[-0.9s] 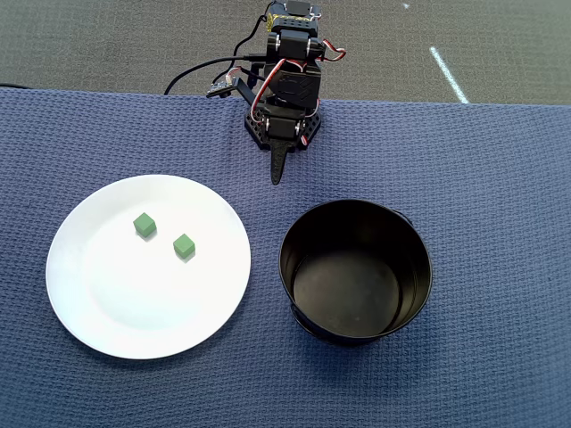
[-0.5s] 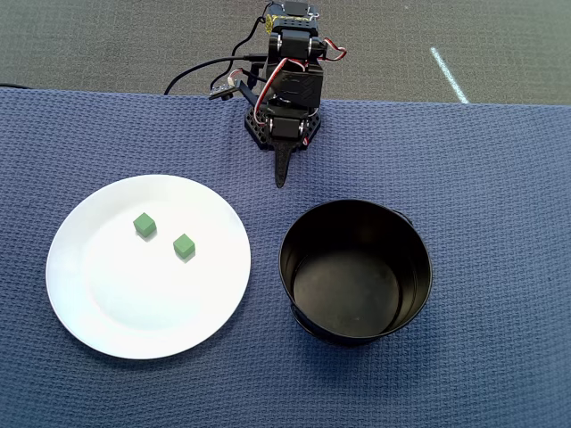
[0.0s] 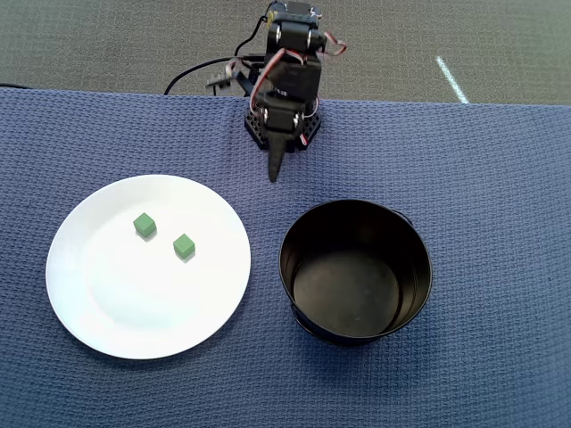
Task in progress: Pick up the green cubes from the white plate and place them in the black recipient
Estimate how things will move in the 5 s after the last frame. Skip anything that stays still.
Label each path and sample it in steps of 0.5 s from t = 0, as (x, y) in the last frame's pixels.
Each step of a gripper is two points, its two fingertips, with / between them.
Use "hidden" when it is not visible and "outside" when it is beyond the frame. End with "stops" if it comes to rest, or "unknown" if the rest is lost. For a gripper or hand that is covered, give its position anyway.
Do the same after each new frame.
green cube: (184, 246) (184, 246) (184, 246) (184, 246) (184, 246) (184, 246) (188, 243) (187, 217) (273, 209) (317, 249) (329, 279)
gripper: (275, 178)/(274, 180) (245, 187)/(237, 194) (213, 208)/(198, 225) (193, 216)/(176, 232) (186, 229)/(171, 245) (194, 233)/(184, 246) (191, 238)/(188, 243) (184, 223)/(182, 225) (267, 194)/(266, 196) (319, 255)/(319, 258) (329, 238)/(332, 265)

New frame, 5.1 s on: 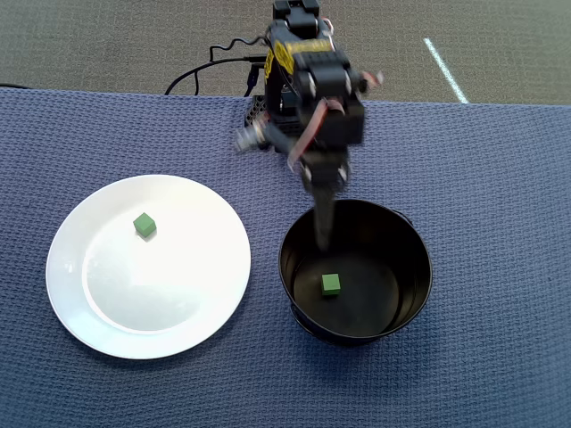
green cube: (145, 225) (145, 225) (145, 225) (145, 225) (145, 225) (146, 225) (146, 225) (146, 219) (225, 193) (329, 245) (360, 293)
gripper: (321, 224)/(323, 249) (202, 189)/(202, 189) (156, 201)/(154, 203) (149, 212)/(121, 231) (150, 221)/(129, 240) (154, 227)/(138, 246) (152, 225)/(136, 241) (152, 221)/(150, 223) (224, 196)/(223, 198) (332, 245)/(332, 248) (338, 233)/(345, 258)

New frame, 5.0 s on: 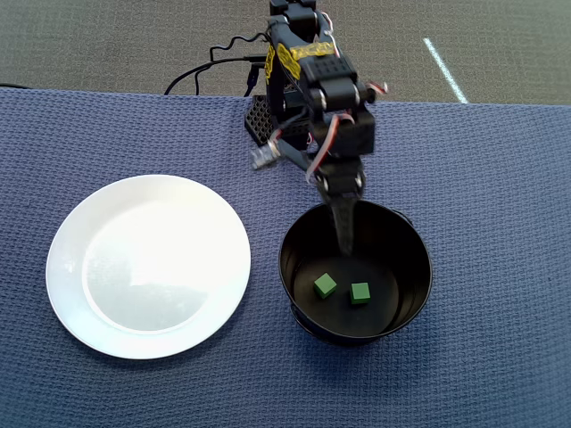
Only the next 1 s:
gripper: (338, 233)/(345, 258) (292, 160)/(292, 160) (281, 162)/(281, 162)

